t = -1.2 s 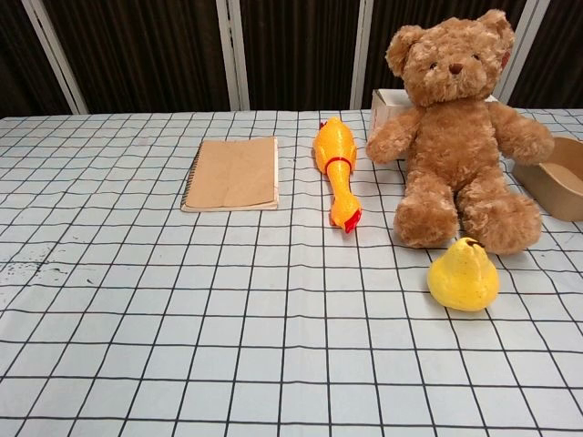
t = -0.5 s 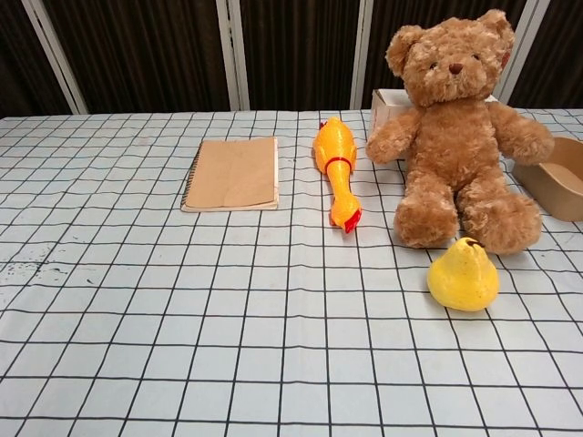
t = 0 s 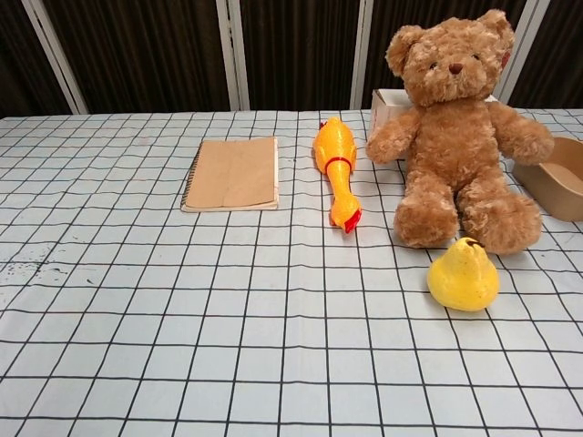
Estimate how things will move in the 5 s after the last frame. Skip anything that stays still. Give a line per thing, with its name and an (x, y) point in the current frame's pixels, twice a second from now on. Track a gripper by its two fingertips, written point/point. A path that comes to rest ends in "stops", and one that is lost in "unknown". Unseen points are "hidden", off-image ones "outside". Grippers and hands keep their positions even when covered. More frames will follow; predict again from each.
black gripper with orange fingertips: outside outside (538, 169)/(532, 133) (509, 137)/(508, 120) (513, 148)/(509, 123) (515, 147)/(511, 125) (514, 148)/(512, 127) (514, 151)/(513, 129) (517, 152)/(515, 129) (513, 152)/(509, 127) (507, 156)/(506, 128)

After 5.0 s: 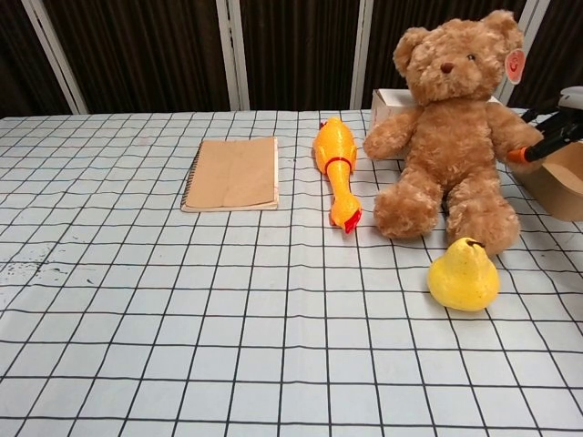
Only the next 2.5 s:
black gripper with orange fingertips: (507, 156)/(506, 128) (509, 155)/(506, 128) (524, 166)/(515, 126) outside outside outside

